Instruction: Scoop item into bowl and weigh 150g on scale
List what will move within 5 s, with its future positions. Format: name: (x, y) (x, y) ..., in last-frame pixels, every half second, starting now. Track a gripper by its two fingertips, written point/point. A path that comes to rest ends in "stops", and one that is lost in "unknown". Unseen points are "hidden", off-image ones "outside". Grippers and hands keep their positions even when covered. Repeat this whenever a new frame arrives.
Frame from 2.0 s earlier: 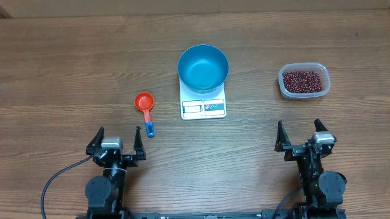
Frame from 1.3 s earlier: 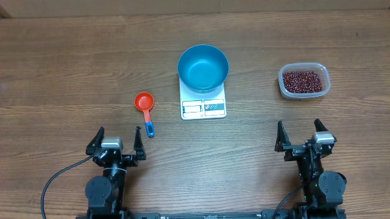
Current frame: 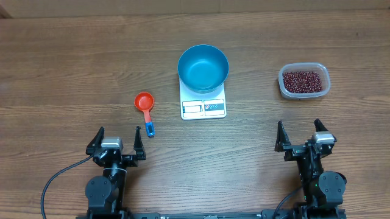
robot's left gripper: (104, 128)/(137, 128) (104, 128)/(137, 128) (104, 128)/(137, 128) (106, 128)/(139, 129) (107, 132)/(140, 134) (106, 133)/(139, 135) (104, 126)/(138, 128) (104, 116)/(138, 117) (106, 111)/(139, 113) (109, 107)/(140, 110) (110, 112)/(140, 113)

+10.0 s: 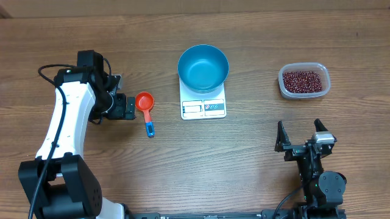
robot's left gripper: (104, 116)/(134, 116) (104, 116)/(134, 116) (104, 116)/(134, 116) (104, 116)/(134, 115) (104, 115)/(134, 115) (108, 116)/(136, 115) (112, 109)/(139, 108) (118, 104)/(145, 104) (119, 104)/(146, 102) (120, 109)/(146, 107) (119, 105)/(146, 103)

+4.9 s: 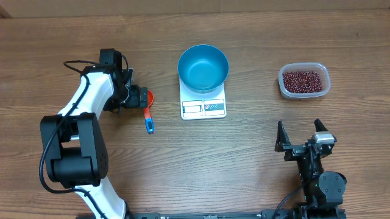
red measuring scoop with blue handle tip: (146, 108) (146, 111) (146, 111) (146, 111) (146, 111) (146, 111) (145, 115) stops
robot's left gripper: (119, 105)/(146, 103) (119, 108)/(146, 106) (118, 104)/(145, 102) (116, 99)/(143, 97) (116, 105)/(143, 103) (117, 108)/(144, 106) (118, 111)/(144, 109) (118, 113)/(144, 111) (118, 112)/(144, 110) stops

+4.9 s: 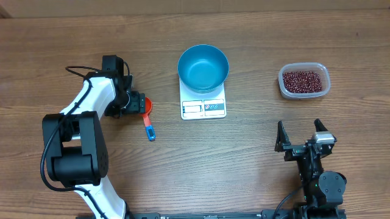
red measuring scoop with blue handle tip: (145, 116) (145, 114) (145, 113) (144, 112) (144, 112) (143, 115) (144, 117) (144, 117) (141, 107) stops
robot's left gripper: (120, 112)/(142, 110) (122, 111)/(140, 110) (123, 111)/(139, 109) (125, 111)/(137, 109) (128, 110)/(134, 110) (131, 109)/(131, 109) (133, 111)/(133, 111) (132, 111)/(132, 111) (126, 99)/(126, 99) (125, 100)/(125, 100) (125, 103)/(126, 102)

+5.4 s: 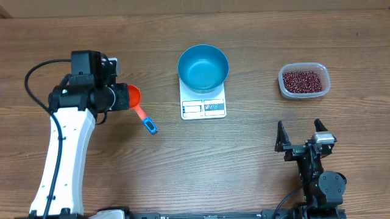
red measuring scoop with blue handle tip: (138, 106) (139, 106) (140, 106) (140, 107) (140, 108) (140, 108) (140, 108) (141, 106) (143, 103) (145, 100) (145, 99)

